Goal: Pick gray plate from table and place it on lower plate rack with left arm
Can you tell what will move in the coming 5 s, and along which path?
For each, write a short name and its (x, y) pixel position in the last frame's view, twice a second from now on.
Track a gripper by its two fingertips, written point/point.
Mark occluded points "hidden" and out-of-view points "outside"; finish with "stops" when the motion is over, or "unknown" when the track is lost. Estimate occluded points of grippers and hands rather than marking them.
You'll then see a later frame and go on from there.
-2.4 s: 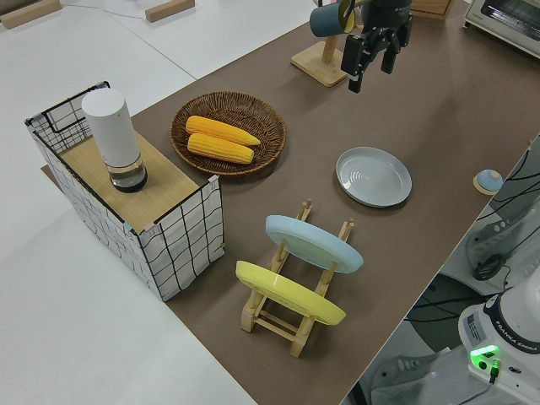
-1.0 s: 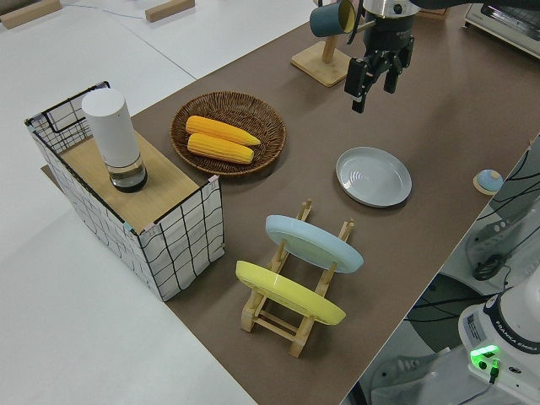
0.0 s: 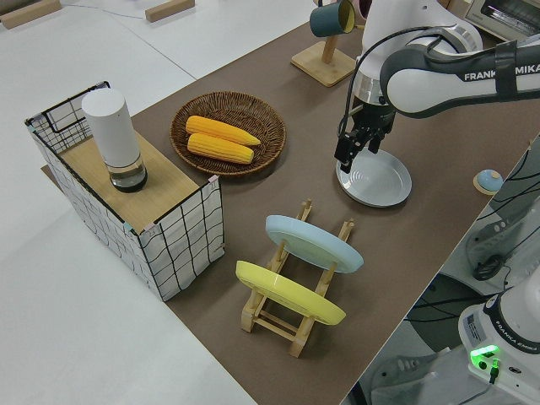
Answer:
gray plate: (374, 176) (374, 176) (374, 176) (374, 176) (374, 175) (374, 175) (377, 170) (381, 163) (386, 153) (389, 148) (385, 155)
robot's left gripper: (370, 151)/(345, 170) (365, 179)/(341, 197) (360, 187)/(337, 205) (354, 191)/(340, 201) (347, 198)/(347, 198) (349, 198)/(349, 198) (353, 190)/(353, 190) (357, 181)/(357, 181) (366, 165)/(366, 165) stops

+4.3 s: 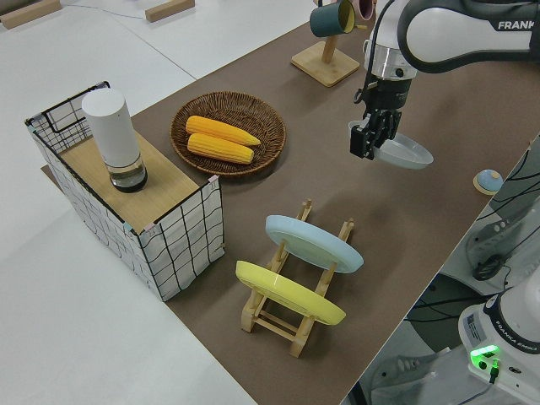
gray plate: (391, 145) (387, 153) (382, 160) (379, 165) (378, 165) (377, 165) (368, 171) (358, 179) (351, 186) (344, 193) (341, 196)
robot's left gripper: (366, 162)/(366, 162) (366, 161)/(366, 161) (370, 168)/(370, 168) (382, 174)/(382, 174) (383, 172)/(383, 172) (380, 165)/(380, 165) (371, 171)/(371, 171) (363, 179)/(363, 179) (353, 189)/(353, 189) (349, 196)/(349, 196) (348, 197)/(348, 197)

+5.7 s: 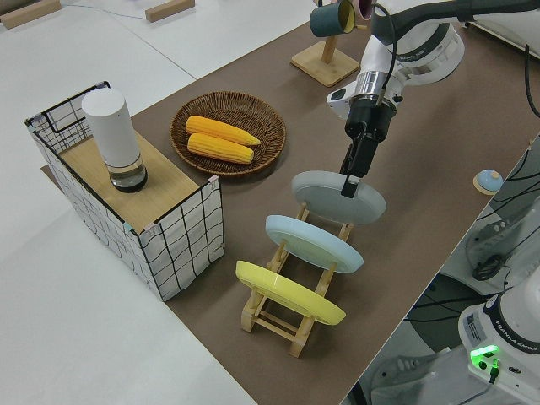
gray plate: (338, 197) (338, 199) (337, 201) (336, 200) (335, 202) (332, 207) stops
robot's left gripper: (344, 199)/(344, 199) (342, 199)/(342, 199) (342, 200)/(342, 200) (342, 198)/(342, 198) (342, 199)/(342, 199) (338, 202)/(345, 195) (338, 200)/(351, 184) (340, 191)/(352, 176) (350, 148)/(359, 138) (368, 112)/(370, 114) (383, 64)/(365, 79)

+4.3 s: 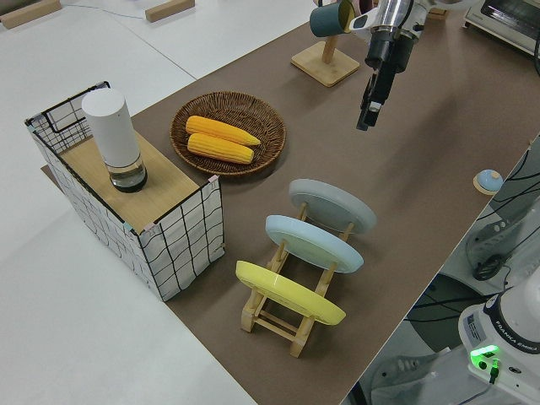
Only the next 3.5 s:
robot's left gripper: (360, 130)/(367, 125) (379, 89)/(371, 99) (385, 50)/(363, 67) (381, 37)/(357, 56) (384, 44)/(352, 56) (380, 43)/(347, 55) (371, 41)/(340, 54) (372, 39)/(341, 54)

